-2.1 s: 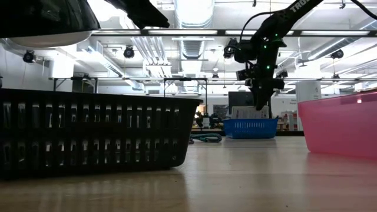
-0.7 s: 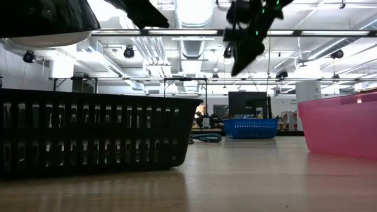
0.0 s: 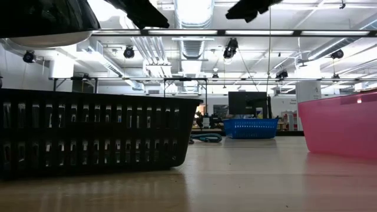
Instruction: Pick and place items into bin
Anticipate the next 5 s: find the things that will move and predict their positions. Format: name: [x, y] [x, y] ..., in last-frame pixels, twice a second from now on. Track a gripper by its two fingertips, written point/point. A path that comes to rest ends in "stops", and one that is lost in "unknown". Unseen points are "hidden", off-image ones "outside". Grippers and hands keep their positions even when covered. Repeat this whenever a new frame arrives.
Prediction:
robot's left gripper: [167, 26]/[166, 22] [168, 25]/[167, 22] [179, 38]/[179, 35] [166, 73]/[168, 72] [156, 99]/[159, 98] [157, 110]/[160, 110] [154, 123]/[157, 123] [152, 129]/[155, 129] [151, 135]/[153, 135] [151, 136]/[151, 136] [149, 126]/[149, 126]
robot's right gripper: [229, 14]/[227, 17] [244, 30]/[242, 32] [251, 44]/[249, 46] [251, 45]/[249, 46] [251, 45]/[249, 46] [252, 48]/[249, 48] stops

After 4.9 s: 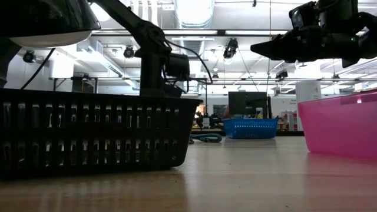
gray coiled cable: hidden [176, 92] [219, 43] [227, 33] [228, 30] [229, 30] [229, 30] [229, 31] [232, 37] [248, 38] [280, 33]
robot's left gripper: [148, 129]/[148, 129] [180, 90]/[180, 90] [227, 26]/[227, 26] [228, 22]/[228, 22] [230, 15]/[230, 15] [230, 15]/[230, 15] [230, 15]/[230, 15] [230, 17]/[230, 17] [226, 20]/[225, 18] [218, 32]/[220, 30] [204, 31]/[206, 28]
robot's right gripper: [252, 48]/[249, 49] [252, 49]/[249, 50] [251, 57]/[248, 56] [247, 44]/[248, 44] [230, 39]/[231, 39] [223, 40]/[225, 40] [223, 38]/[224, 38] [223, 39]/[223, 39] [227, 46]/[227, 46] [243, 44]/[243, 45] [282, 40]/[281, 41]

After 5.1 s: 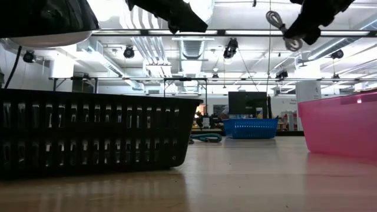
gray coiled cable: [285, 32] [322, 49] [356, 64] [375, 72] hidden hidden hidden hidden hidden hidden hidden
robot's left gripper: [204, 30]/[205, 27] [202, 33]/[203, 30] [202, 33]/[203, 30] [202, 33]/[203, 30] [202, 33]/[203, 30] [202, 33]/[203, 30] [199, 37]/[202, 34] [193, 20]/[195, 13] outside outside outside
robot's right gripper: [285, 39]/[284, 40] [328, 60]/[328, 61] [376, 68]/[376, 69] outside outside outside outside outside outside outside outside

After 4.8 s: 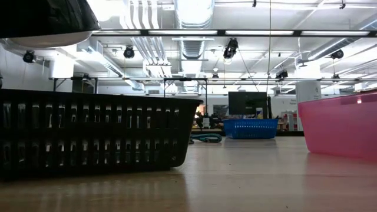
robot's left gripper: outside [166, 1]/outside [171, 20]/[174, 13] [157, 41]/[158, 35] [163, 59]/[162, 54] [174, 83]/[172, 79] [179, 107]/[177, 104] [181, 120]/[181, 118] [185, 120]/[183, 119] [181, 136]/[178, 136] [181, 136]/[179, 137]
robot's right gripper: outside outside outside outside [254, 1]/[255, 3] [250, 0]/[252, 3] outside stops

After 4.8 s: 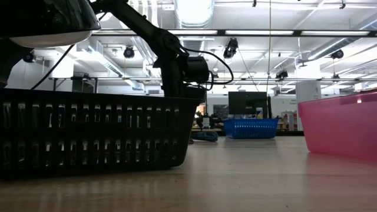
teal coiled cable: [197, 137] [198, 136] [198, 136] [201, 83] [202, 27] [195, 3] [192, 1] [192, 2] stops
robot's left gripper: [181, 136]/[179, 137] [180, 136]/[180, 136] [175, 134]/[175, 134] [187, 86]/[187, 85] [199, 26]/[199, 26] [198, 2]/[198, 2] [194, 2]/[194, 2] [194, 5]/[194, 4] [194, 5]/[194, 5] stops

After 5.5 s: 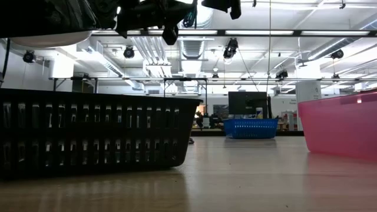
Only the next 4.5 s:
teal coiled cable: [191, 5] [191, 5] [191, 5] [191, 5] [191, 5] [192, 5] [194, 4] [203, 2] [228, 0] hidden
robot's right gripper: outside/[201, 3] outside outside outside outside outside outside outside outside outside

